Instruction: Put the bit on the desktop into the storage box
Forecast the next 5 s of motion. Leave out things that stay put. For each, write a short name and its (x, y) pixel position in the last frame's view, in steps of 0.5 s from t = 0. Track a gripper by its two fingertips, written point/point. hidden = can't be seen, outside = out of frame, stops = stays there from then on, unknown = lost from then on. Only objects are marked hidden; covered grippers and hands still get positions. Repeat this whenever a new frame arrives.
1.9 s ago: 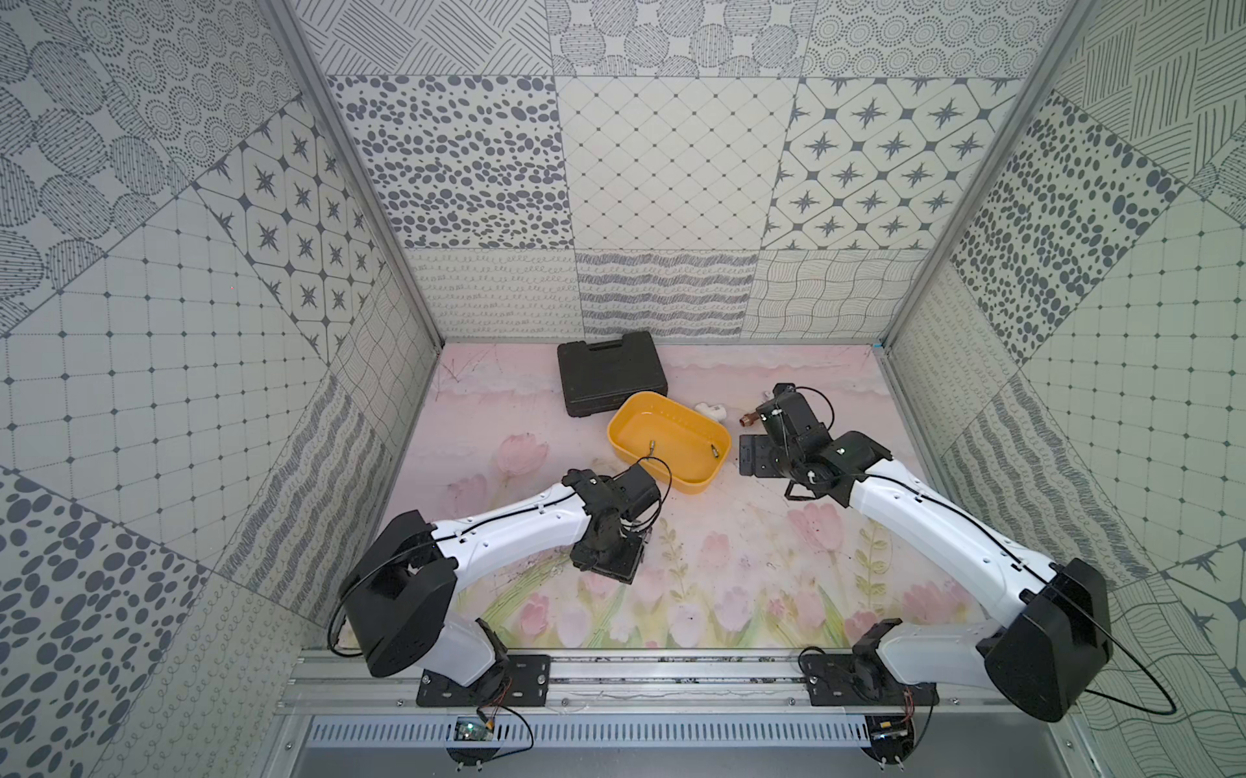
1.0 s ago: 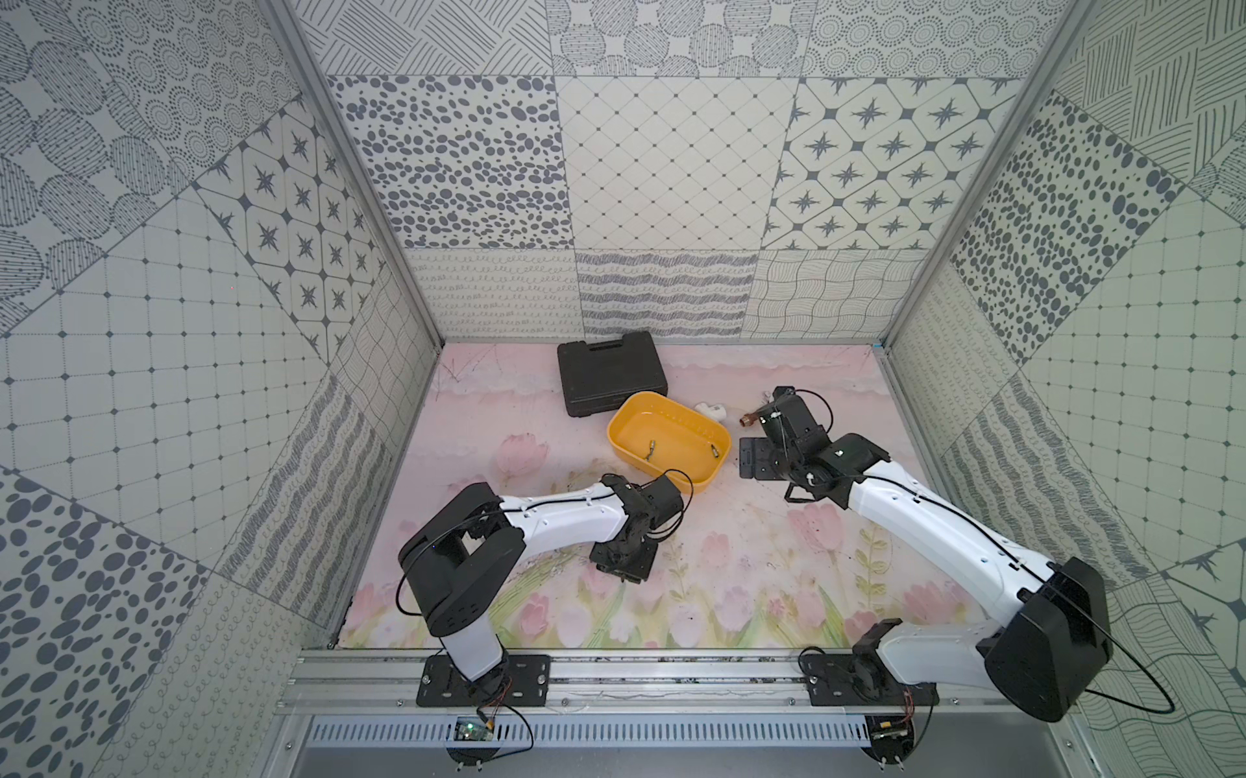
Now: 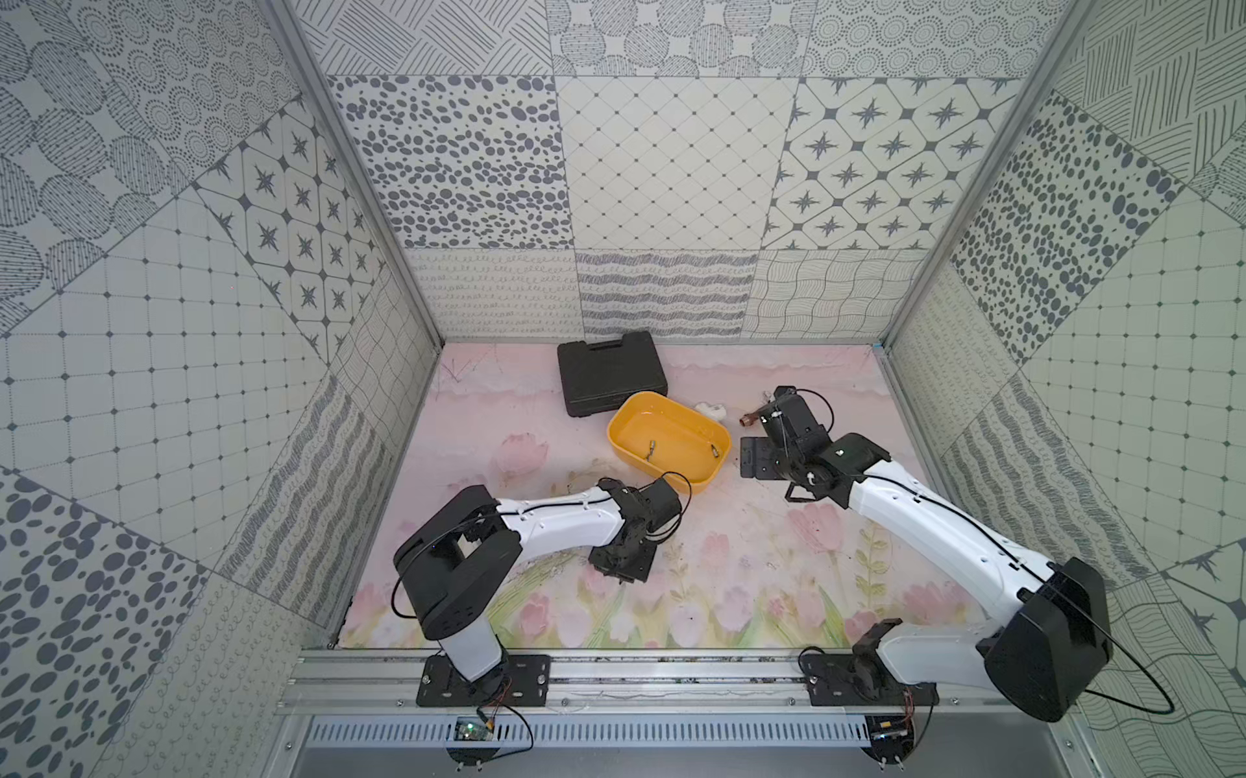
robot's left gripper: (620, 573)/(627, 575) (613, 572)/(619, 574) (623, 540)/(629, 542) (633, 476)/(639, 478) (651, 437)/(656, 439) (656, 432)/(661, 434) (655, 442)/(660, 445) (654, 445)/(659, 448) (650, 442)/(661, 448) (629, 426)/(660, 441) (596, 435)/(641, 453)

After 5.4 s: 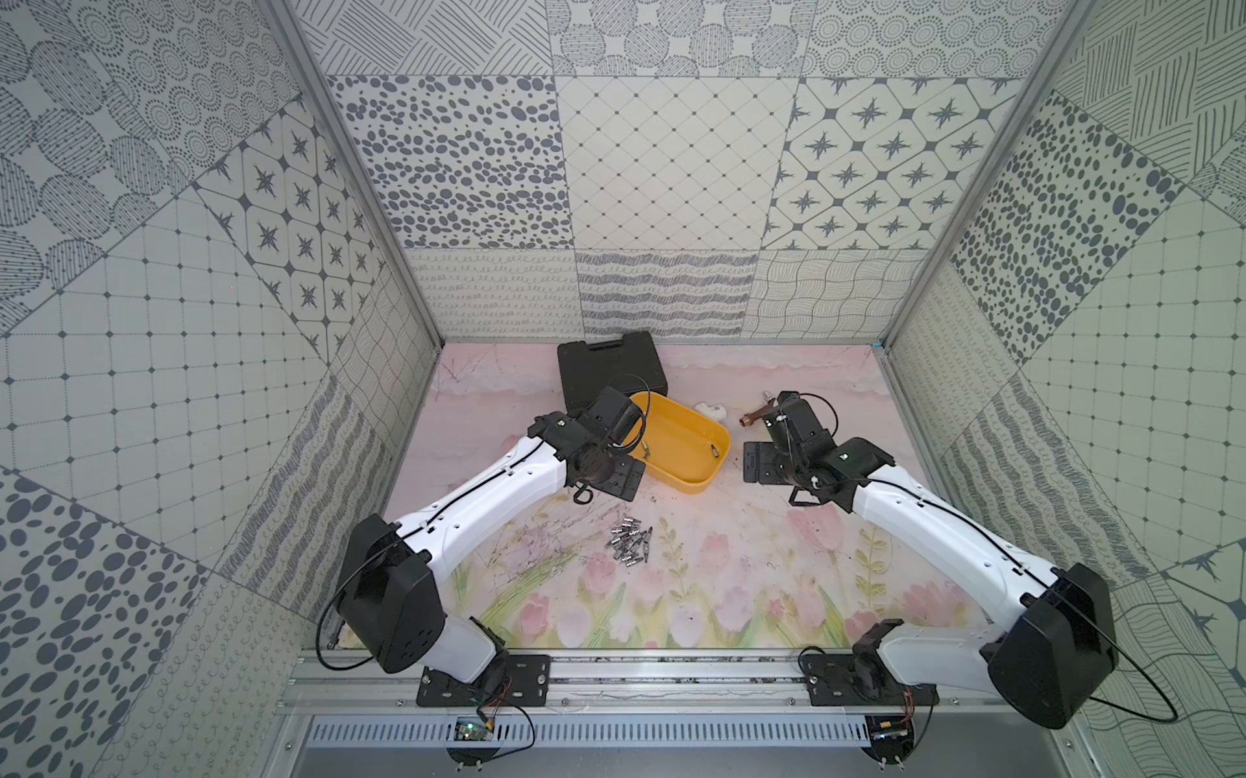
robot's left gripper: (585, 465)/(631, 482) (598, 504)/(637, 522) (619, 530)/(647, 543) (635, 540)/(654, 548) (643, 544)/(657, 550) (644, 547)/(655, 552) (645, 547)/(656, 552) (645, 550)/(656, 555) (648, 555)/(656, 559) (648, 554)/(654, 557) (660, 538)/(666, 540)

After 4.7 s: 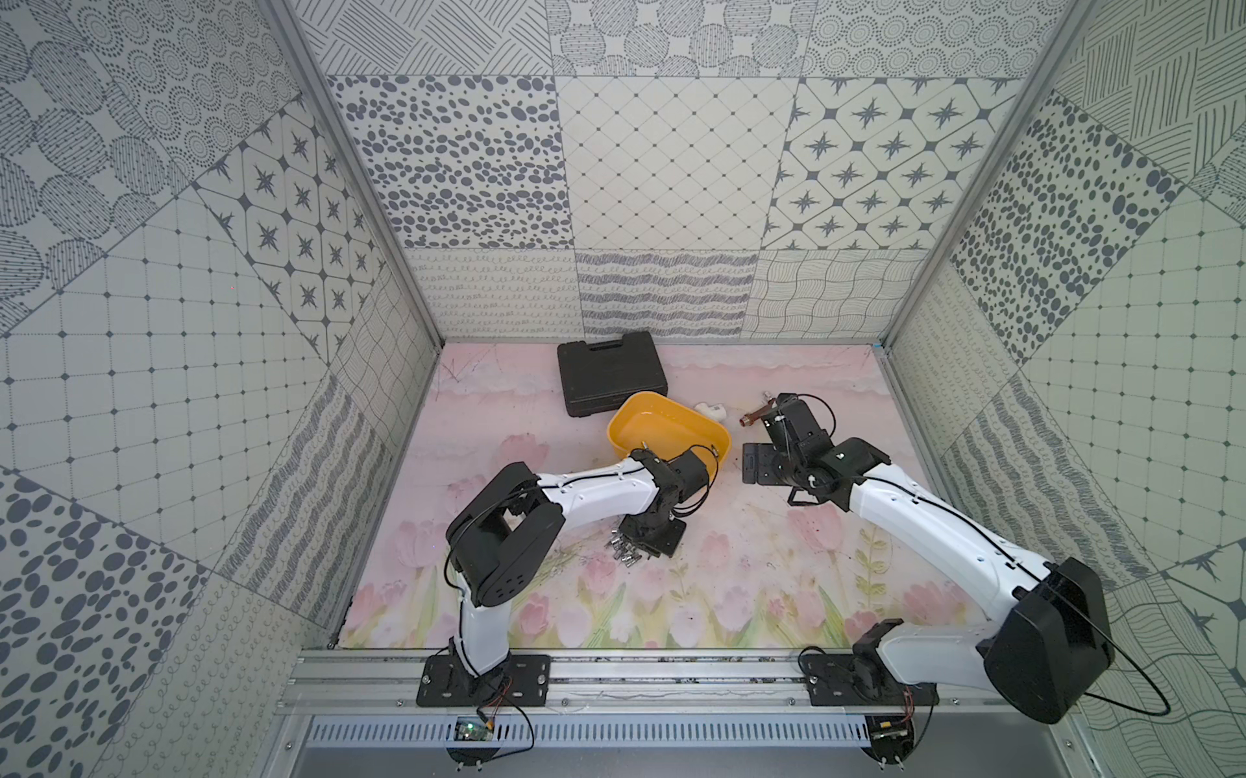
robot's left gripper: (652, 550)/(657, 553) (666, 525)/(672, 528) (670, 482)/(675, 484) (660, 444)/(665, 447) (650, 429)/(655, 432) (644, 437)/(649, 440) (645, 447)/(649, 449) (645, 450)/(650, 452) (645, 450)/(651, 453) (635, 434)/(662, 447) (624, 431)/(657, 447)

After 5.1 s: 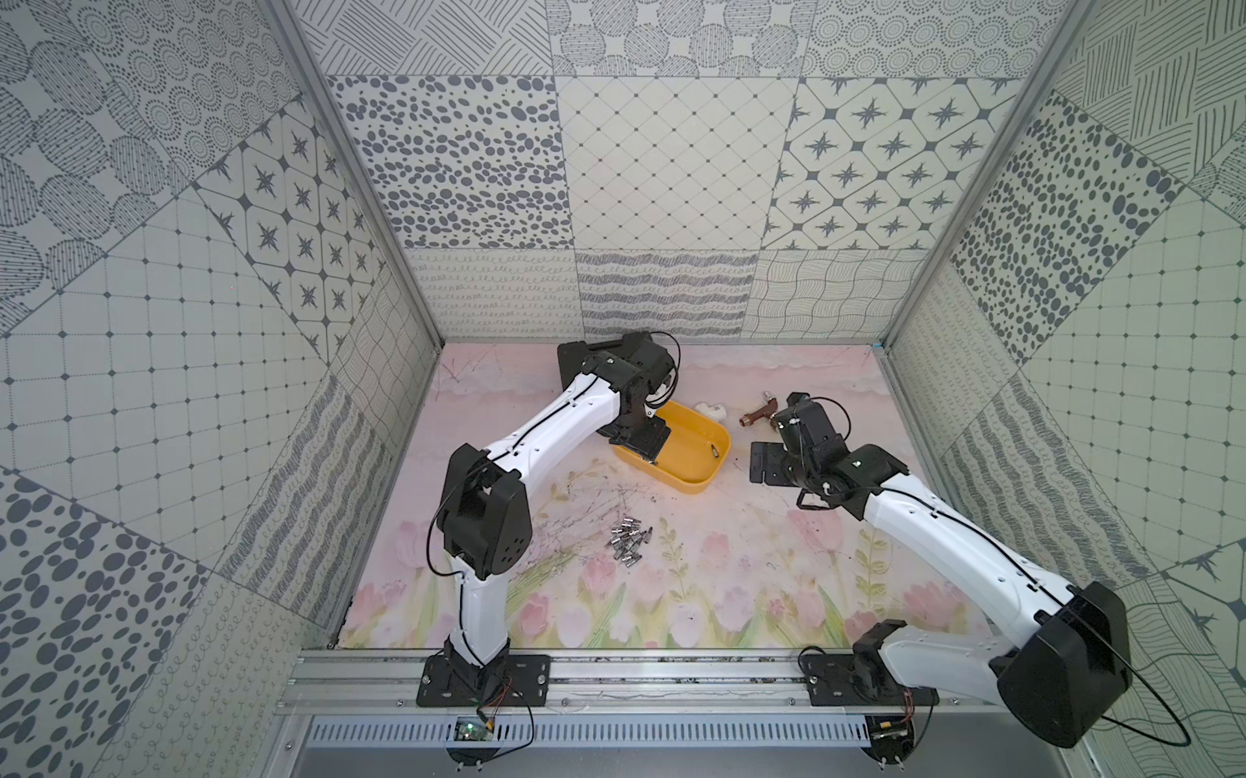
robot's left gripper: (622, 436)/(655, 454) (618, 469)/(650, 488) (627, 508)/(650, 522) (638, 523)/(657, 534) (643, 530)/(659, 539) (645, 533)/(660, 542) (645, 536)/(659, 543) (646, 538)/(657, 544) (649, 540)/(655, 544) (650, 540)/(655, 543) (655, 523)/(660, 526)

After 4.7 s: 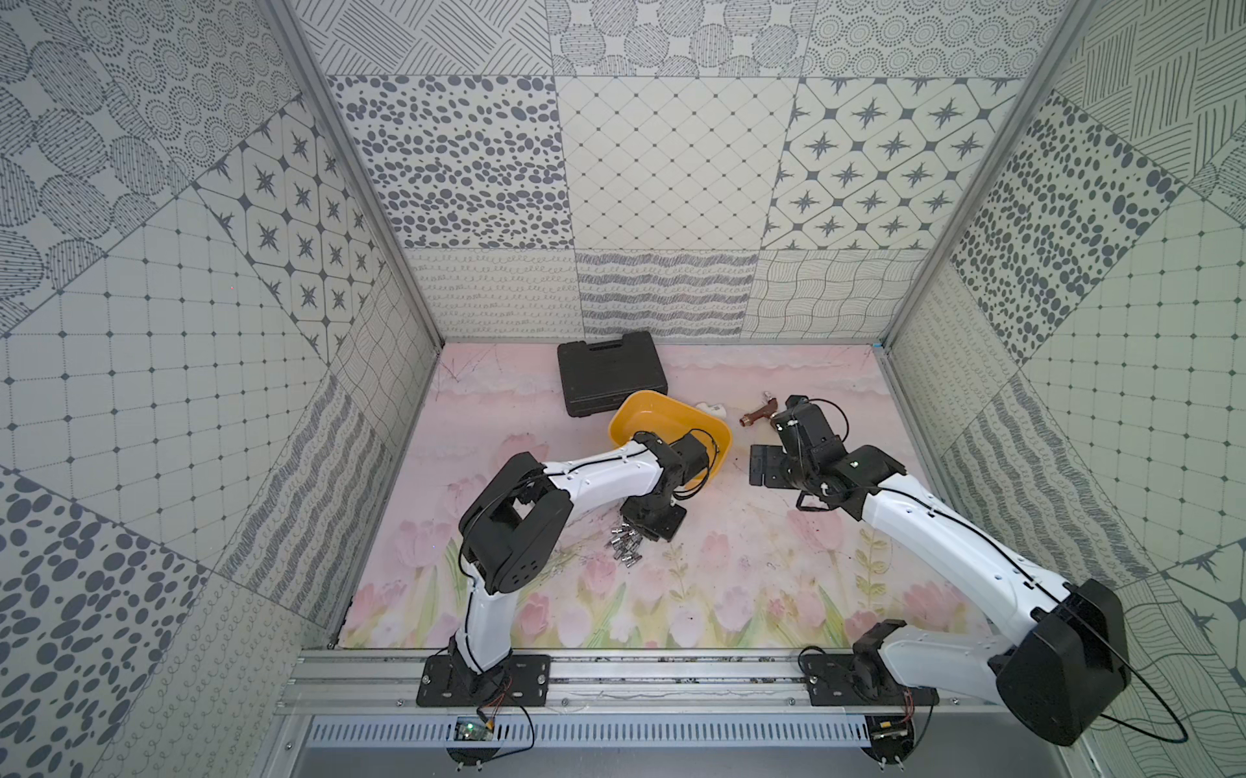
robot's left gripper: (651, 536)/(656, 539) (660, 509)/(665, 512) (666, 470)/(671, 473) (658, 437)/(663, 440) (657, 429)/(662, 432) (659, 439)/(663, 441) (659, 445)/(663, 448) (658, 447)/(665, 450) (654, 433)/(671, 442) (640, 428)/(665, 438) (601, 450)/(633, 459)

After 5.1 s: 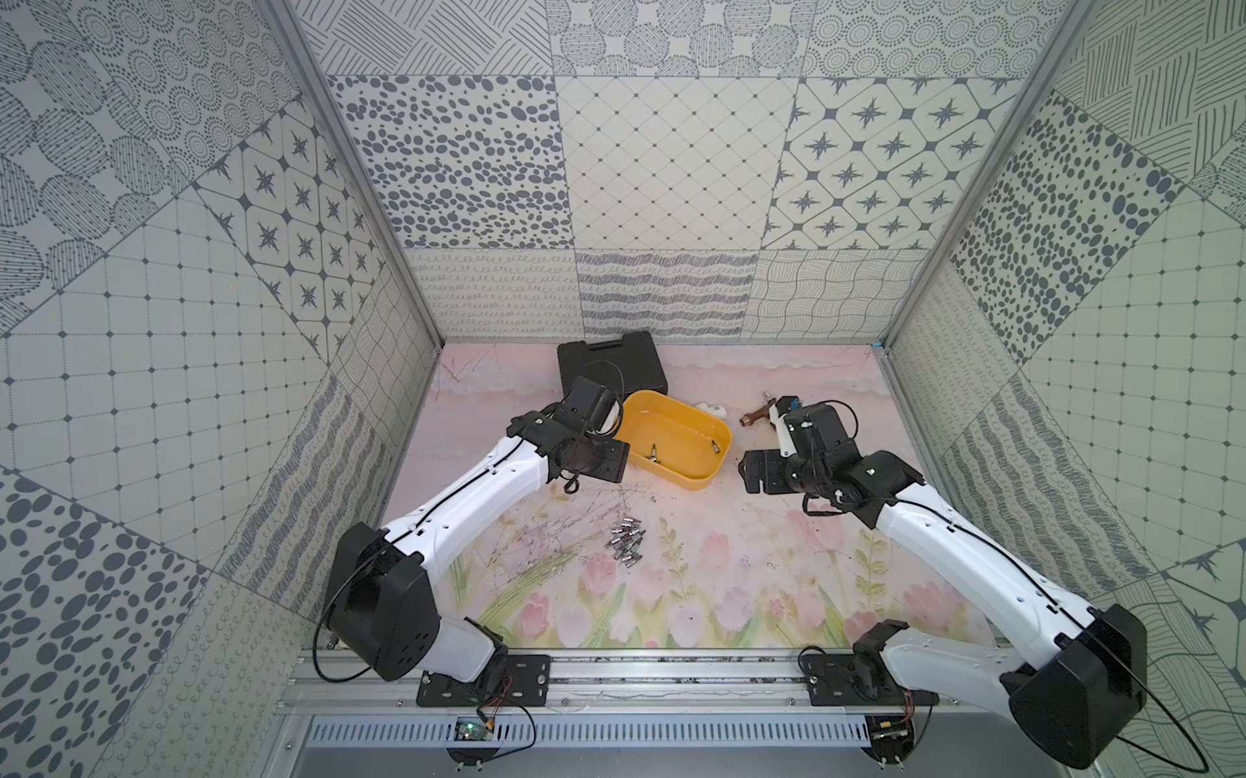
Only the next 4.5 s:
robot's left gripper: (591, 456)/(624, 464) (553, 473)/(588, 473) (526, 497)/(567, 491) (510, 503)/(559, 485) (494, 510)/(534, 481) stops
robot's right gripper: (739, 468)/(786, 465) (733, 471)/(778, 465) (705, 482)/(745, 467) (657, 523)/(685, 497) (632, 560)/(647, 534) (632, 563)/(641, 543) (629, 570)/(635, 552) (629, 571)/(634, 556) stops

